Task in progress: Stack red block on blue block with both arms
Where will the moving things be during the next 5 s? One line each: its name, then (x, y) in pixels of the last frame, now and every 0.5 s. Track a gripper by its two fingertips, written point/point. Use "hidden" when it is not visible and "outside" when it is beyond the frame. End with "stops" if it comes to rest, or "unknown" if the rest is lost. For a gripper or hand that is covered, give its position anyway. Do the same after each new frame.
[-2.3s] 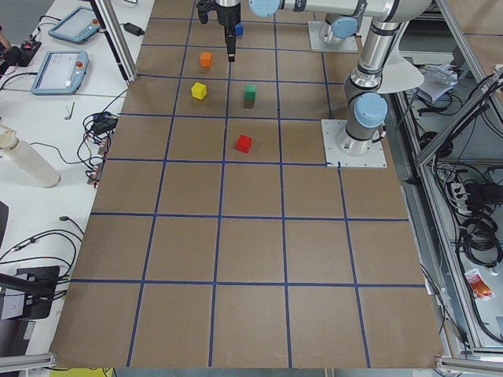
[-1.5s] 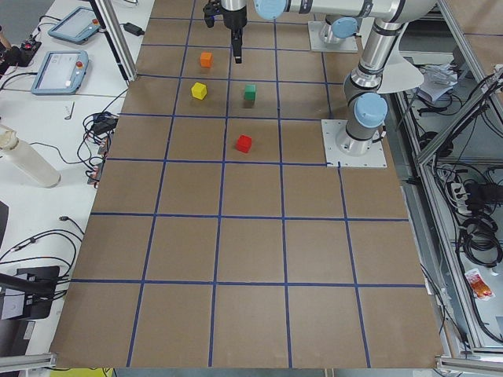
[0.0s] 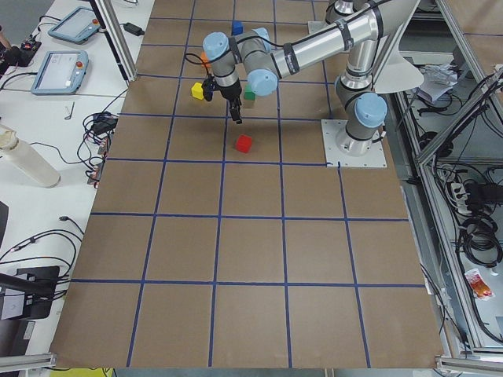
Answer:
red block: (244, 144) (244, 144) (244, 144) (241, 143) (237, 132) (232, 111) (228, 89) (224, 75) stops
robot's left gripper: (240, 124)/(240, 108) (242, 141)/(245, 125) (241, 150)/(248, 135) (241, 150)/(246, 139) (228, 134)/(232, 126) (217, 95)/(219, 87) (223, 80)/(224, 72) (225, 79)/(226, 72) (222, 76)/(224, 67) (217, 71)/(219, 57) (214, 72)/(217, 56)

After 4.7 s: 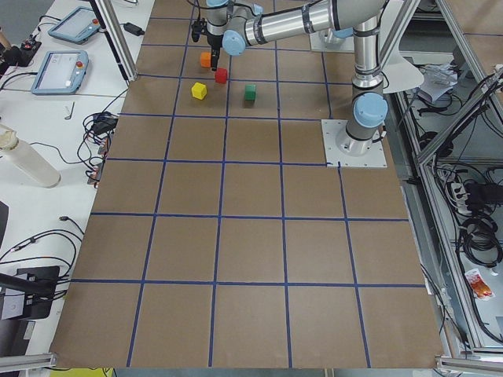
red block: (221, 75) (221, 75) (221, 75) (221, 75) (221, 75) (221, 75) (221, 74) (219, 51) hidden hidden hidden
robot's left gripper: (214, 71)/(217, 56) (218, 65)/(220, 49) (231, 56)/(232, 40) (233, 58)/(234, 42) stops
robot's right gripper: outside outside (219, 20)/(221, 9) (214, 49)/(217, 38) (215, 71)/(219, 60) (218, 80)/(222, 70) (220, 82)/(223, 75) (216, 60)/(219, 54) (219, 23)/(221, 17) (230, 11)/(229, 6) (236, 17)/(234, 12)

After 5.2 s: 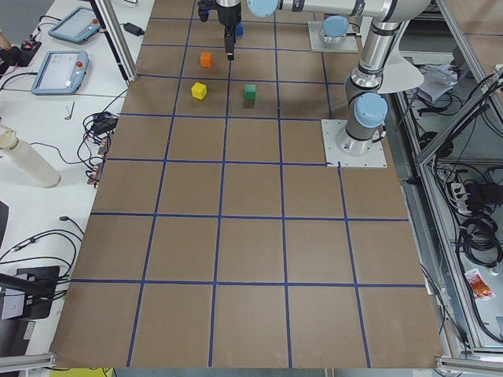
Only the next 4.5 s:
robot's right gripper: (238, 22)/(235, 16) (238, 24)/(236, 19) (240, 24)/(237, 18) (240, 24)/(237, 19) (239, 24)/(237, 18) (240, 19)/(236, 11) (240, 0)/outside outside stops

